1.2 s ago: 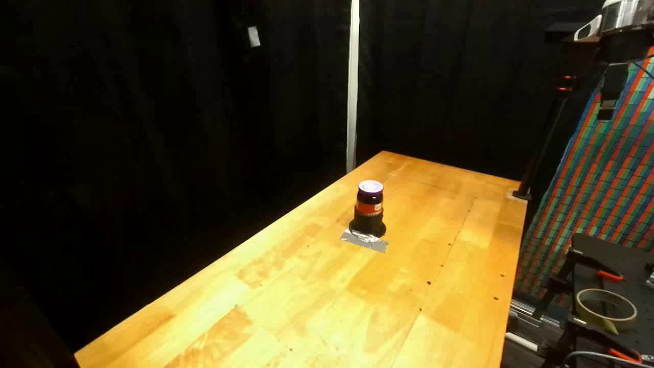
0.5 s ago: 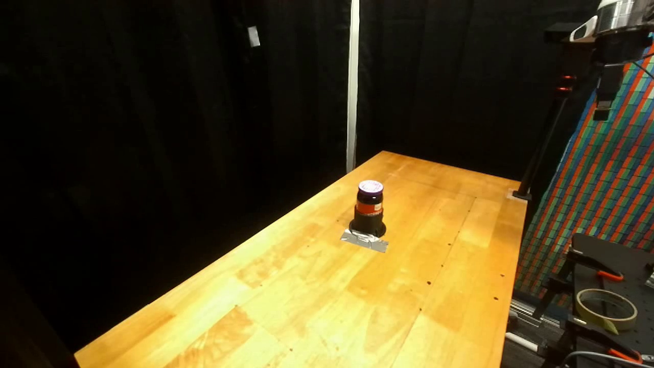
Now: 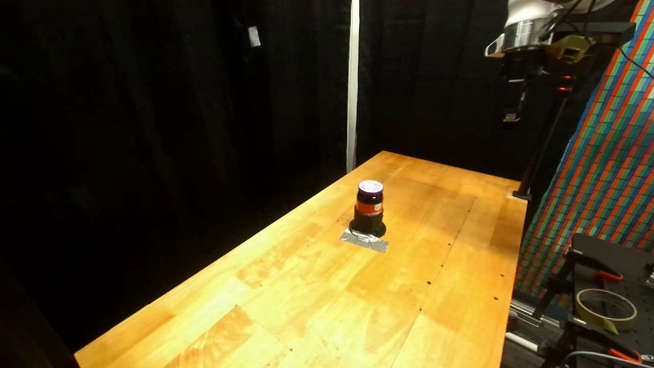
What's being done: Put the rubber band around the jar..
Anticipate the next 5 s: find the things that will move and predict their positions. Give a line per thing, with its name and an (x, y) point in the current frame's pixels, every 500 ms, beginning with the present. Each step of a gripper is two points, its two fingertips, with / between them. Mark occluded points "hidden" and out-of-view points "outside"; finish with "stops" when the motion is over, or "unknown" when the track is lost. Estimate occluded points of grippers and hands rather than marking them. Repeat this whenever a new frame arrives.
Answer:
thin rubber band: (512, 114) (443, 134) (394, 155) (370, 168) (362, 184) (369, 187) (377, 194) (379, 197) (376, 199) (378, 196) (381, 194)
gripper: (530, 126)/(527, 128) (452, 145)/(443, 150) (403, 161)/(390, 167) (378, 171)/(364, 178) (371, 186)/(355, 196) (381, 191)/(367, 203) (388, 193)/(377, 207) (391, 191)/(383, 207) (387, 201)/(384, 210) (392, 207)/(391, 208) (400, 187)/(399, 189)

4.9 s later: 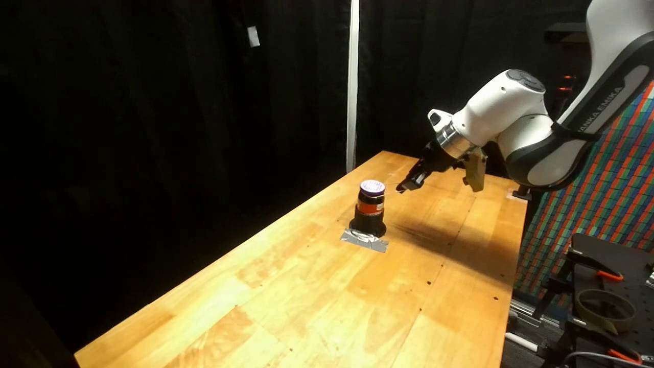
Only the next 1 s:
gripper: (399, 190)/(398, 192) (409, 204)/(408, 206) (412, 197)/(411, 199)

